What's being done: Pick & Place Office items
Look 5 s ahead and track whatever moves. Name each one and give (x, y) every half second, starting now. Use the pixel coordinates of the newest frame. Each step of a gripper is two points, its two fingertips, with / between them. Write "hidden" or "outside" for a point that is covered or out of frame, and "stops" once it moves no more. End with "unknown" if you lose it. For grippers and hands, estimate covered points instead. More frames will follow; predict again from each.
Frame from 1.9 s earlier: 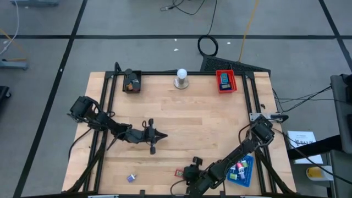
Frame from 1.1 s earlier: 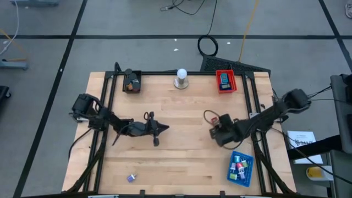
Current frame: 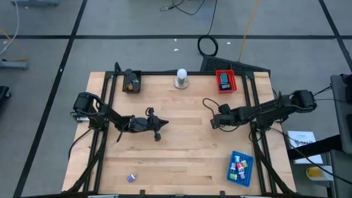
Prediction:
small red box: hidden hidden (212, 123) hidden hidden hidden hidden hidden hidden hidden (224, 84)
robot's left gripper: (169, 122)/(169, 122) (169, 121)/(169, 122) (169, 121)/(169, 122) (169, 121)/(169, 122) (169, 121)/(169, 122) (169, 121)/(169, 122) (169, 119)/(169, 119) (169, 120)/(169, 120) (168, 123)/(168, 124) (171, 126)/(172, 127) (176, 129)/(176, 130)
robot's right gripper: (215, 120)/(223, 117) (215, 120)/(221, 118) (213, 117)/(215, 116) (210, 125)/(217, 121) (211, 123)/(215, 120) (217, 108)/(222, 107) (223, 87)/(228, 86) (223, 85)/(228, 84) (221, 83)/(227, 81) (207, 97)/(207, 97) (206, 116)/(206, 116)

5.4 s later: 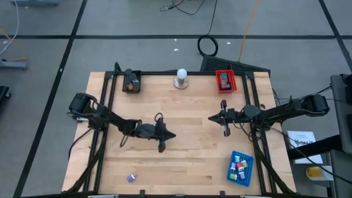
purple thread spool: (131, 178) (131, 178) (131, 178) (131, 178) hidden hidden hidden hidden (188, 138) stops
robot's left gripper: (177, 135)/(177, 135) (157, 155)/(157, 156) (132, 178)/(134, 186) (129, 174)/(136, 185) (128, 176)/(132, 184) (147, 157)/(148, 162) (184, 137)/(184, 142) (184, 134)/(184, 140) (179, 136)/(179, 143) (169, 131)/(169, 131) (167, 126)/(167, 127)
robot's right gripper: (208, 118)/(208, 118) (208, 118)/(208, 118) (208, 119)/(208, 119) (208, 119)/(208, 119) (208, 119)/(208, 119) (208, 119)/(208, 119) (208, 119)/(208, 119) (208, 119)/(208, 119) (203, 119)/(203, 118) (194, 135)/(195, 129) (186, 143)/(187, 133)

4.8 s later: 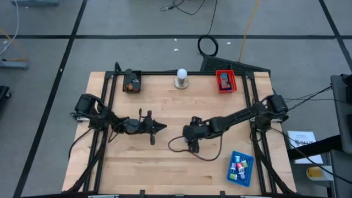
purple thread spool: (188, 138) hidden hidden hidden hidden hidden hidden hidden hidden (239, 170) (239, 170)
robot's left gripper: (167, 126)/(167, 126) (167, 126)/(167, 127) (167, 126)/(167, 127) (167, 126)/(167, 127) (167, 126)/(167, 127) (167, 126)/(167, 127) (167, 126)/(167, 127) (167, 124)/(167, 125) (155, 118)/(155, 118) (151, 114)/(151, 114) (146, 108)/(146, 108)
robot's right gripper: (187, 141)/(189, 131) (186, 141)/(187, 135) (186, 142)/(188, 135) (186, 142)/(188, 136) (188, 140)/(190, 136) (222, 160)/(226, 158) (237, 169)/(241, 167) (235, 172)/(241, 167) (231, 162)/(234, 158) (206, 135)/(206, 135) (200, 104)/(200, 104)

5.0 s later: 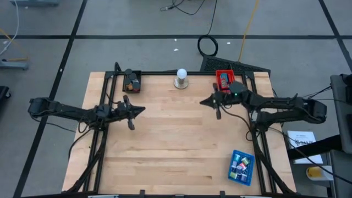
robot's left gripper: (146, 108)/(146, 108) (142, 108)/(142, 108) (138, 107)/(138, 107) (137, 104)/(137, 104) stops
robot's right gripper: (200, 104)/(200, 104) (214, 103)/(214, 103) (225, 100)/(225, 100) (225, 96)/(225, 96) (223, 99)/(223, 99) stops

